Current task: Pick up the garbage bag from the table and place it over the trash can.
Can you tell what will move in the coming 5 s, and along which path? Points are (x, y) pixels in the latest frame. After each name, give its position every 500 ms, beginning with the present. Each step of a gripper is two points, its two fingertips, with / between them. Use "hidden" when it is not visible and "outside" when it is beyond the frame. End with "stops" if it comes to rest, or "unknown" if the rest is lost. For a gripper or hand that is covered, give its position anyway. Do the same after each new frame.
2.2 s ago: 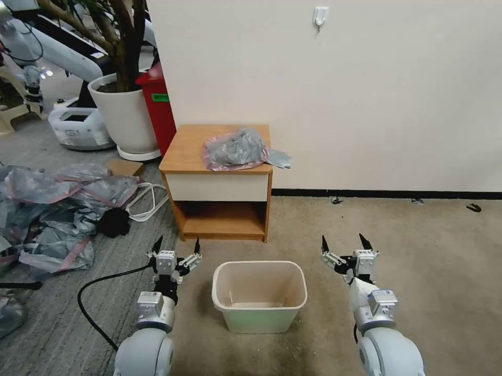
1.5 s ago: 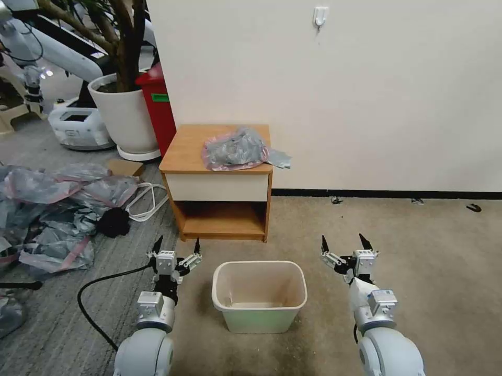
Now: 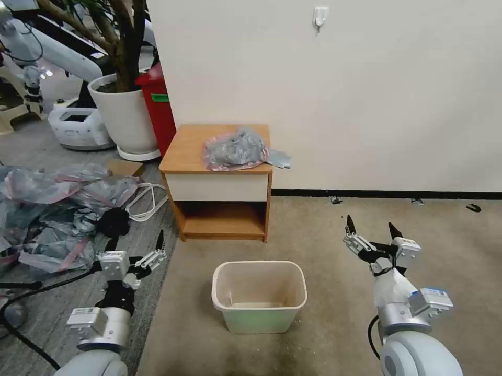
gray garbage bag with pink drawstring: (239, 150) (239, 150) (239, 150) (239, 150) (239, 150) (239, 150) (240, 152) (241, 157) (243, 163) (236, 202) (224, 265)
robot's left gripper: (119, 234)/(162, 232) (125, 236)/(166, 234) (120, 246)/(161, 242) (105, 256)/(148, 249) (98, 261)/(142, 252) (91, 264)/(136, 254) (88, 266)/(133, 255) (88, 268)/(134, 257) (90, 268)/(135, 257) (93, 265)/(138, 255) (95, 263)/(139, 254)
robot's right gripper: (390, 225)/(350, 217) (372, 215)/(338, 205) (315, 209)/(303, 184) (290, 186)/(284, 159) (279, 176)/(272, 150) (276, 167)/(269, 142) (277, 163)/(271, 145) (278, 157)/(277, 154) (285, 163)/(285, 163) (280, 188)/(280, 188) (265, 253)/(265, 253)

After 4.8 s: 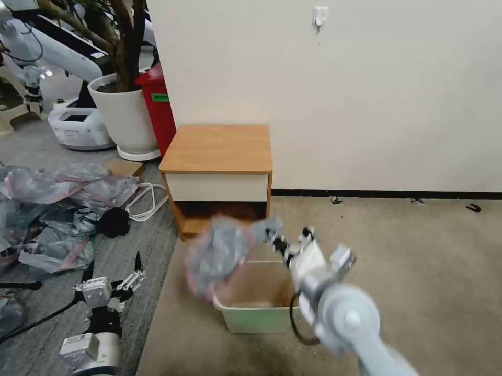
gray garbage bag with pink drawstring: (224, 255) (223, 279) (222, 281) (222, 283) (219, 283) (221, 283) (222, 283) stops
robot's left gripper: (94, 263)/(138, 254) (96, 263)/(140, 254) (98, 261)/(141, 252) (101, 261)/(144, 252) (106, 261)/(149, 254) (165, 262)/(201, 266) (185, 283)/(219, 286) (188, 283)/(221, 282) (186, 287)/(219, 281) (189, 290)/(220, 284) (194, 291)/(223, 284)
robot's right gripper: (268, 228)/(268, 228) (266, 269)/(266, 269) (269, 276)/(266, 276) (284, 282)/(264, 279) (301, 279)/(268, 273) (316, 259)/(283, 253) (321, 252)/(290, 246) (321, 251)/(292, 246) (323, 251)/(294, 245) (323, 251)/(296, 245) (322, 251)/(298, 245)

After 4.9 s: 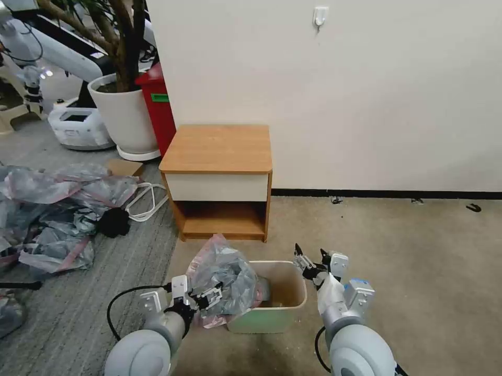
gray garbage bag with pink drawstring: (225, 282) (225, 281) (227, 280) (230, 280) (232, 277) (228, 272) (220, 269) (216, 269) stops
light green trash can: (259, 296) (259, 296) (259, 296) (258, 297) (258, 294) (254, 288) (246, 288) (243, 290) stops
robot's left gripper: (193, 291)/(222, 284) (201, 289)/(220, 285) (205, 292)/(223, 288) (212, 292)/(223, 289) (219, 293)/(221, 292) (216, 282)/(217, 282) (204, 275)/(206, 275) stops
robot's right gripper: (322, 251)/(297, 245) (322, 251)/(301, 246) (323, 251)/(303, 246) (322, 250)/(305, 246) (325, 249)/(309, 245) (319, 231)/(294, 229) (269, 231)/(242, 244) (244, 239)/(221, 248) (242, 248)/(222, 255) (225, 257)/(218, 260) (221, 260)/(214, 264)

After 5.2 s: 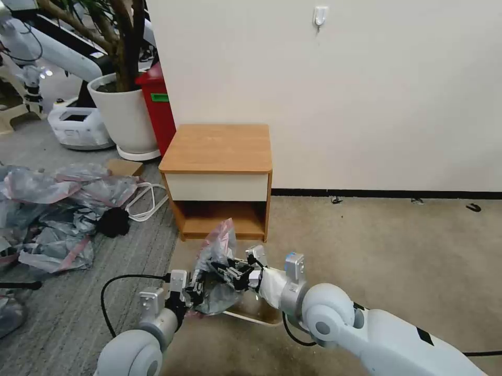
gray garbage bag with pink drawstring: (217, 271) (217, 272) (218, 271) (219, 269) (219, 263) (220, 258) (219, 253) (219, 251) (221, 249) (222, 246) (223, 244)
light green trash can: (242, 291) (242, 291) (241, 289) (238, 287) (231, 277) (224, 266) (217, 258) (215, 251) (217, 247) (218, 244) (218, 241)
robot's left gripper: (203, 275)/(205, 275) (204, 275)/(206, 275) (203, 276)/(205, 276) (199, 273)/(201, 273) (194, 268)/(196, 268) (187, 260)/(189, 260) (179, 254)/(181, 253) (176, 250)/(178, 249) (181, 247)/(183, 246) stops
robot's right gripper: (219, 261)/(213, 264) (215, 260)/(215, 260) (221, 257)/(221, 257) (234, 243)/(234, 244) (251, 233)/(251, 233) (262, 231)/(262, 231) (272, 232)/(272, 232) (274, 237)/(274, 237) (272, 247)/(272, 247) (272, 250)/(272, 250) (278, 244)/(278, 244)

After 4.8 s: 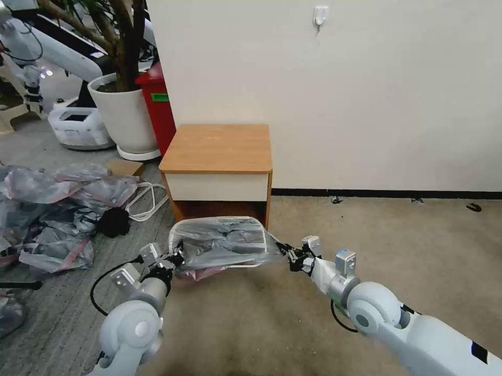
gray garbage bag with pink drawstring: (223, 245) (223, 241) (213, 230) (216, 230) (219, 230) (219, 236) (217, 235) (215, 234) (214, 234) (211, 229) (210, 228)
light green trash can: (217, 243) (220, 239) (209, 233) (213, 233) (216, 233) (214, 236) (211, 236) (210, 235) (210, 235) (207, 230) (206, 228)
robot's right gripper: (278, 244)/(278, 244) (277, 243)/(276, 243) (286, 231)/(277, 234) (262, 257)/(237, 257) (237, 265)/(209, 263) (243, 252)/(216, 249) (245, 247)/(226, 244) (239, 245)/(235, 244) (241, 245)/(240, 245) (252, 249)/(252, 249) (243, 247)/(234, 245)

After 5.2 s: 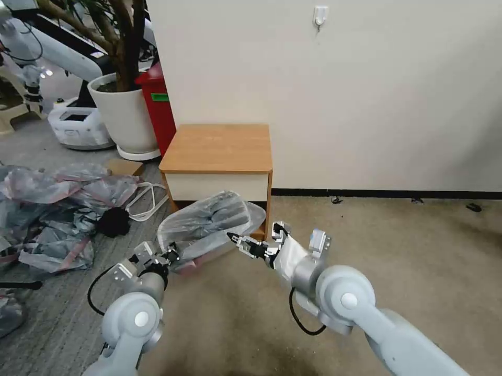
gray garbage bag with pink drawstring: (209, 228) (212, 231) (214, 233) (213, 233) (213, 233) (213, 232) (213, 231) (211, 232) (207, 236) (202, 239) (204, 242)
light green trash can: (206, 229) (208, 231) (210, 232) (210, 232) (209, 232) (208, 231) (208, 230) (206, 231) (201, 233) (195, 236) (198, 239)
robot's left gripper: (174, 244)/(174, 244) (176, 246)/(177, 245) (178, 247)/(179, 246) (178, 247)/(178, 246) (177, 247)/(178, 246) (176, 245)/(177, 245) (175, 244)/(176, 244) (178, 248)/(179, 247) (173, 246)/(173, 246) (162, 250)/(163, 250) (164, 249)/(165, 249)
robot's right gripper: (244, 240)/(230, 236) (251, 246)/(225, 237) (252, 248)/(226, 236) (247, 245)/(229, 237) (240, 243)/(237, 241) (239, 244)/(239, 244) (248, 245)/(248, 245) (254, 246)/(254, 246) (269, 246)/(268, 246) (287, 230)/(274, 229) (279, 235)/(264, 238)

